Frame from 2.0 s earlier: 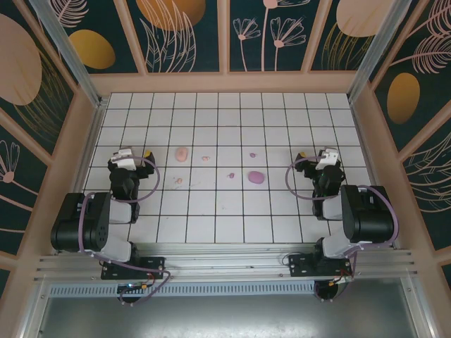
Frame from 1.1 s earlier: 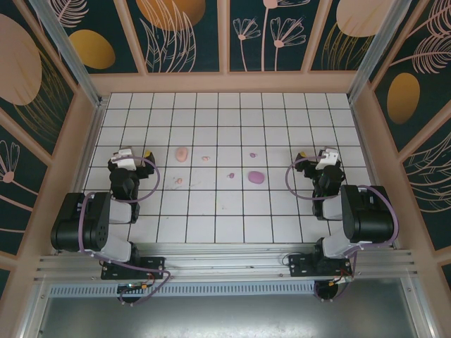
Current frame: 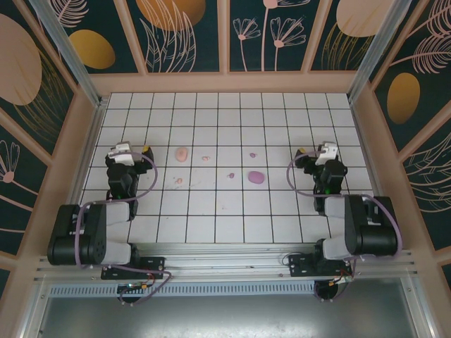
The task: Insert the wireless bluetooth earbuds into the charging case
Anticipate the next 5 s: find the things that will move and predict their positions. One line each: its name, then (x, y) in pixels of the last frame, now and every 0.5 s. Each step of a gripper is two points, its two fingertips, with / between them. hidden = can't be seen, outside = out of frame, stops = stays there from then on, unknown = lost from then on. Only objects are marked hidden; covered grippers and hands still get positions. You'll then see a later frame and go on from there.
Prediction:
purple charging case: (256, 177) (256, 177) (256, 177) (256, 177) (256, 177) (256, 177) (256, 177) (243, 177) (224, 179) (222, 182) (220, 184)
robot's left gripper: (119, 150)/(144, 147) (140, 139)/(162, 139) (189, 163)/(207, 170) (200, 162)/(215, 170) (201, 159)/(215, 168) (196, 162)/(212, 171) (192, 164)/(208, 174) (199, 168)/(210, 184) (207, 174)/(213, 193) (213, 178)/(216, 195) (216, 182)/(217, 198)
robot's right gripper: (302, 149)/(324, 151) (269, 150)/(287, 144) (254, 174)/(269, 162) (257, 185)/(270, 172) (256, 189)/(269, 174) (254, 182)/(262, 173) (254, 183)/(259, 176) (244, 182)/(249, 175) (222, 190)/(225, 182) stops

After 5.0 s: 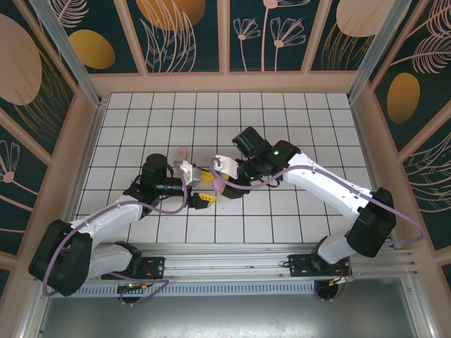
purple charging case: (220, 184) (220, 185) (220, 186) (220, 187) (220, 187) (220, 187) (220, 184) (221, 182) (219, 174) stops
robot's left gripper: (216, 182)/(217, 198) (217, 182)/(217, 197) (217, 183)/(217, 196) (218, 182)/(217, 195) (218, 183)/(218, 195) (219, 183)/(218, 194) (220, 185)/(219, 190) (217, 182)/(218, 187) (215, 173)/(216, 179) stops
robot's right gripper: (223, 193)/(224, 183) (223, 195)/(223, 186) (223, 195)/(223, 185) (223, 195)/(223, 185) (223, 195)/(223, 185) (223, 195)/(223, 185) (223, 195)/(223, 184) (229, 182)/(232, 164) (229, 181)/(234, 163) (223, 180)/(225, 168) (224, 180)/(225, 170)

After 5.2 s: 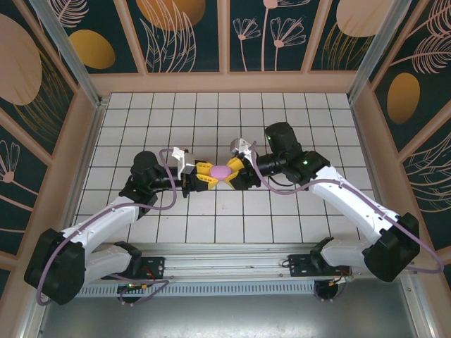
robot's right gripper: (225, 180)/(226, 170) (223, 173)/(225, 161) (225, 176)/(228, 161) (223, 180)/(227, 163) (222, 179)/(227, 163) (225, 165)/(232, 151) (227, 165)/(234, 150) (227, 169)/(233, 153) (222, 176)/(228, 159) (224, 163)/(232, 147) (223, 161)/(232, 148)

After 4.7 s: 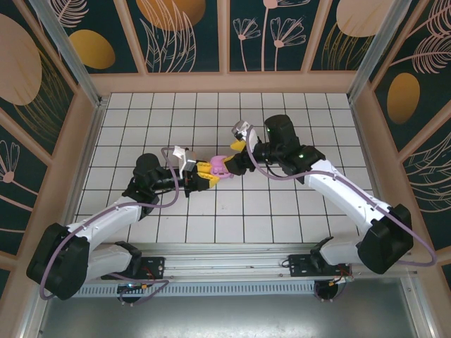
purple charging case: (221, 167) (221, 167) (221, 167) (222, 167) (223, 169) (219, 165) (210, 162) (204, 164) stops
robot's left gripper: (217, 171)/(218, 176) (217, 170)/(218, 175) (217, 171)/(218, 176) (218, 171)/(219, 176) (219, 170)/(220, 176) (218, 167)/(219, 172) (203, 161)/(206, 165) (199, 165)/(202, 169) (197, 168)/(200, 172) stops
robot's right gripper: (223, 161)/(232, 148) (224, 162)/(232, 148) (226, 162)/(234, 148) (224, 159)/(230, 149) (225, 161)/(234, 148) (234, 152)/(245, 141) (244, 163)/(252, 164) (233, 171)/(240, 175) (232, 171)/(238, 175) (230, 173)/(236, 177) (229, 173)/(233, 174)

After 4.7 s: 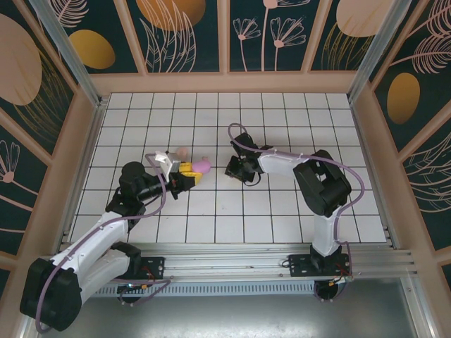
purple charging case: (201, 168) (203, 163) (205, 159) (207, 157) (207, 157) (209, 159) (210, 160) hidden hidden hidden (210, 159)
purple earbud: (231, 175) (224, 174) (217, 173) (212, 170) (210, 163) (213, 156) hidden hidden hidden hidden hidden
robot's left gripper: (196, 168)/(199, 172) (196, 170)/(199, 174) (200, 162)/(203, 166) (203, 157)/(206, 161) (204, 157)/(206, 162) (206, 161)/(208, 166) stops
robot's right gripper: (229, 174)/(235, 176) (230, 170)/(232, 171) (233, 162)/(234, 162) (212, 166)/(212, 166) (214, 163)/(214, 163) (214, 154)/(215, 154) (211, 158)/(212, 158) (208, 160)/(209, 160) (207, 162)/(211, 161) (204, 162)/(212, 160) (213, 155)/(221, 154)

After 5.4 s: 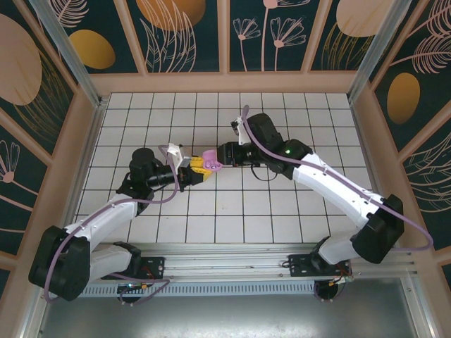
robot's right gripper: (218, 155)/(227, 154) (215, 157)/(221, 155) (220, 157)/(222, 157) (219, 157)/(220, 156) (215, 158)/(224, 154) (222, 162)/(232, 157) (256, 138)/(266, 140) (253, 155)/(261, 158) (247, 150)/(254, 149) (249, 156)/(256, 152) (250, 156)/(254, 154)

